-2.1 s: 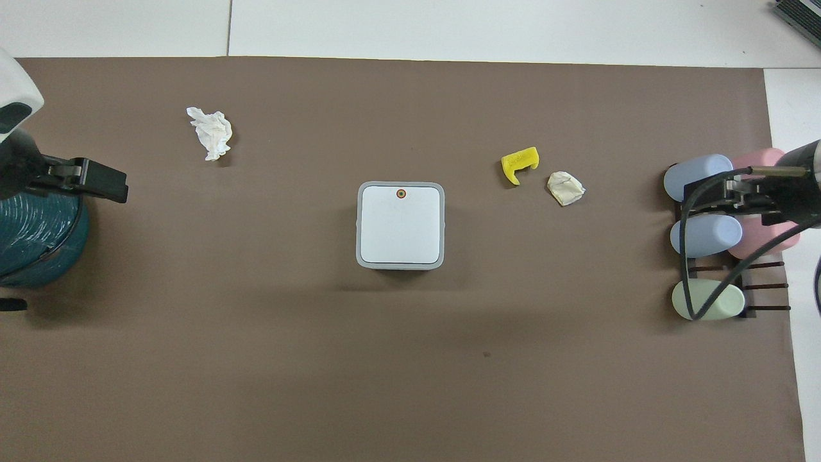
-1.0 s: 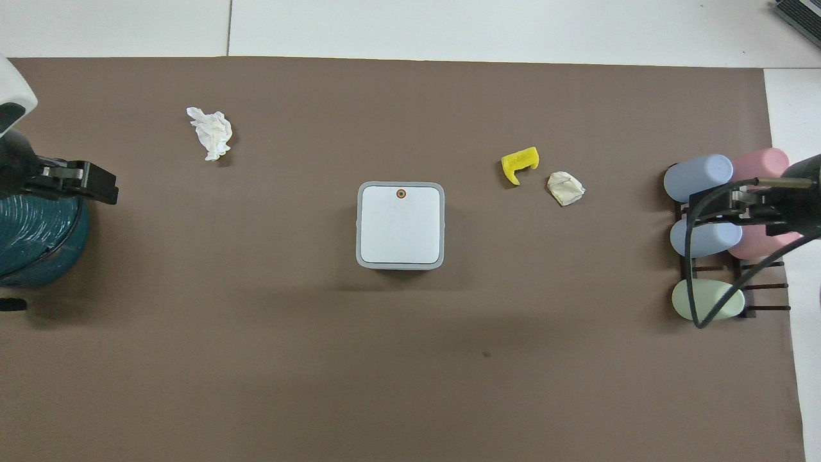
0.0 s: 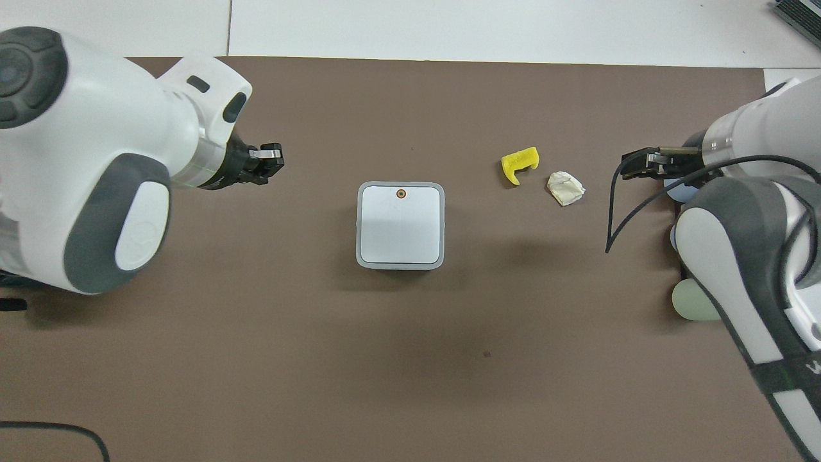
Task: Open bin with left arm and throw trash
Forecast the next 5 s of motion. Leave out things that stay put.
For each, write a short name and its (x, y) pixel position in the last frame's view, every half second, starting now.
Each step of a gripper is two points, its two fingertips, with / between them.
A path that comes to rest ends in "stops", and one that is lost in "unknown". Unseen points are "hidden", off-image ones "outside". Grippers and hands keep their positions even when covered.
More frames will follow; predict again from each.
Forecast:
cream paper wad: (566, 189) (566, 189) (566, 189) (566, 189) (566, 188) (575, 184) (575, 192) (479, 212) (417, 229) (406, 237) (404, 243)
robot's left gripper: (261, 174)/(260, 175) (340, 167)/(340, 167) (382, 184)/(381, 184) (406, 194)/(405, 195) (412, 196)/(411, 196) (365, 176)/(364, 176) (293, 139)/(263, 151) (245, 134)/(198, 146) (234, 138)/(191, 143) (232, 140)/(200, 143) (222, 148)/(219, 148)
robot's right gripper: (685, 178)/(628, 172) (646, 167)/(596, 168) (611, 174)/(567, 180) (591, 178)/(555, 185) (566, 181)/(564, 182) (579, 173)/(578, 173) (576, 177)/(575, 178) (482, 199)/(481, 199) (425, 214)/(423, 214) (428, 216)/(401, 216) (454, 203)/(402, 201)

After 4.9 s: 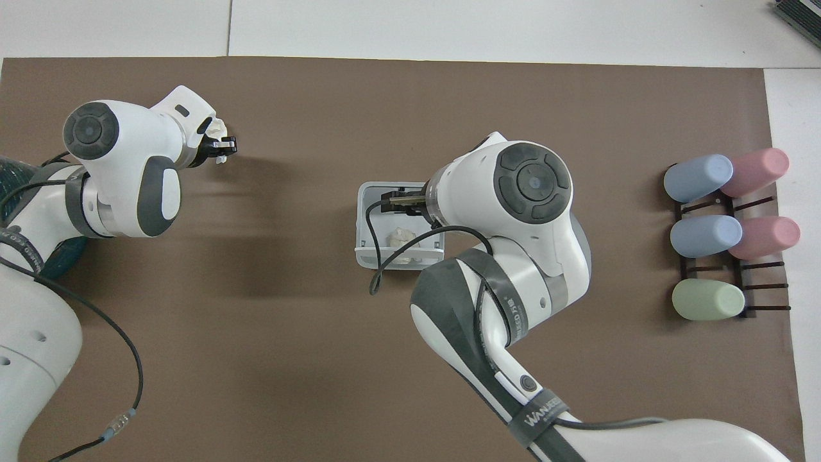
crumpled white tissue: (214, 135) (220, 129) (278, 147) (354, 178) hidden (410, 230) stops
yellow scrap: hidden hidden (520, 164) (520, 164) (519, 166) (521, 171) (509, 175) (453, 193) (420, 211) stops
robot's left gripper: (224, 148)/(218, 149) (223, 139)/(221, 140) (283, 154)/(280, 154) (397, 199)/(395, 199) (424, 234)/(419, 235) (413, 204)/(363, 219) (229, 167)/(166, 176) (83, 173)/(9, 177) (96, 183)/(23, 185) (106, 185)/(34, 187) (103, 185)/(31, 187)
robot's right gripper: (449, 206)/(399, 205) (513, 168)/(463, 161) (545, 144)/(499, 135) (546, 144)/(503, 136) (542, 157)/(508, 151) (524, 159)/(523, 159) (528, 156)/(528, 156) (456, 177)/(456, 177) (423, 200)/(413, 197) (444, 203)/(394, 190) (456, 194)/(404, 180)

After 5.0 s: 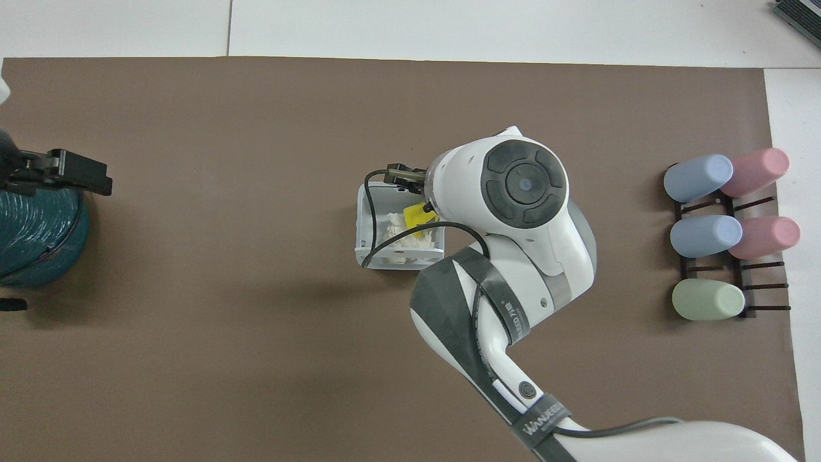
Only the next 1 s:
robot's right gripper: (459, 193)/(406, 178) (596, 171)/(534, 158) (722, 195)/(651, 188)

